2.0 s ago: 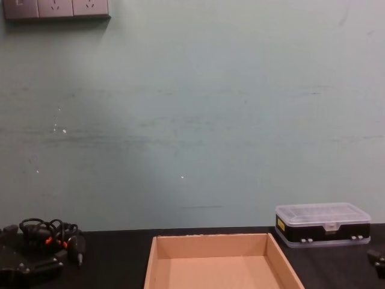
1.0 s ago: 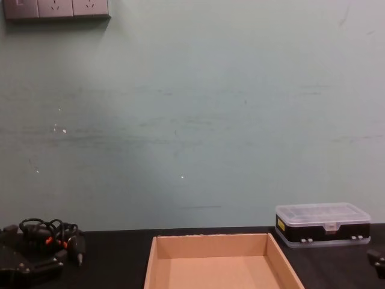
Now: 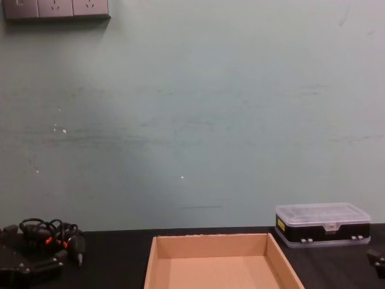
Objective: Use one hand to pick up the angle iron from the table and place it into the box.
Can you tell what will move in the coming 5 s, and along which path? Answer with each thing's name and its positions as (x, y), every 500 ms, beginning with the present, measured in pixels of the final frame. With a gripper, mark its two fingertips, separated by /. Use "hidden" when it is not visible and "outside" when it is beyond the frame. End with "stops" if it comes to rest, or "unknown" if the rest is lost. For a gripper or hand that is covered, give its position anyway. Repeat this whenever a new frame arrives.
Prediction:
robot's right gripper: (373, 257)/outside (373, 257)/outside (365, 245)/outside (364, 218)/outside (338, 226)/(374, 199) outside/(346, 273) outside outside outside outside outside

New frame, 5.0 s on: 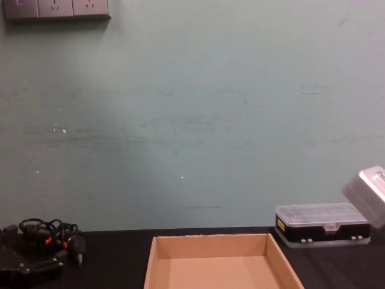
silver angle iron bracket: hidden hidden hidden (305, 273) (322, 218) (303, 221) (276, 239) (263, 253) (255, 263) (257, 271) (264, 280)
robot's right gripper: outside outside outside (306, 265)/(311, 261) (331, 210)/(336, 206) (301, 210)/(306, 207) (275, 226)/(280, 224) (264, 247)/(269, 244) (252, 258)/(257, 256) (259, 264)/(264, 262) (265, 269)/(270, 266)

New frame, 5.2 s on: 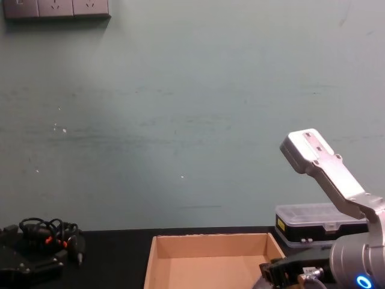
robot's right gripper: (264, 270)/(271, 267) (252, 271)/(278, 259) (247, 254)/(289, 237) (265, 202)/(307, 184) (293, 220)/(326, 191) outside/(302, 281) outside outside outside outside outside

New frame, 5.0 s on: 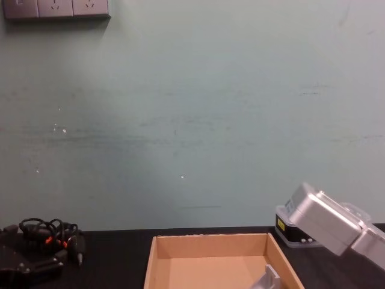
silver angle iron bracket: hidden hidden hidden hidden hidden hidden (279, 260) (264, 256) (237, 260) (224, 266) (225, 274)
robot's right gripper: outside outside outside outside outside outside (255, 265)/(267, 246) (253, 252)/(268, 237) (218, 260)/(235, 247) (205, 265)/(222, 253) (210, 274)/(227, 262)

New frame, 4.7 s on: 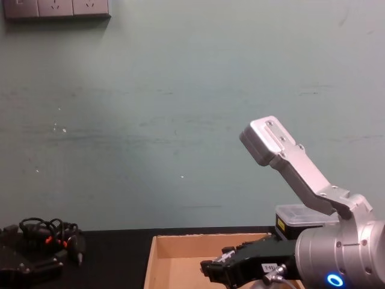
silver angle iron bracket: (222, 268) (226, 278) (231, 286) (233, 287) (235, 288) stops
robot's right gripper: (206, 268)/(223, 256) (211, 278)/(228, 266) (215, 287)/(233, 275) outside/(239, 272) (206, 280)/(245, 255) (226, 256)/(265, 232) (241, 255)/(277, 223) outside outside outside outside

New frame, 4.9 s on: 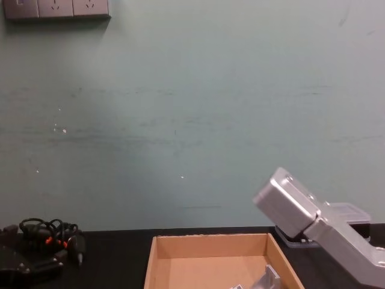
silver angle iron bracket: hidden hidden hidden hidden hidden hidden hidden (242, 260) (248, 257) (234, 260) (205, 269)
robot's right gripper: outside outside outside outside outside outside outside (222, 274)/(239, 254) (246, 253)/(264, 236) (223, 261)/(243, 246) (189, 268)/(210, 253)

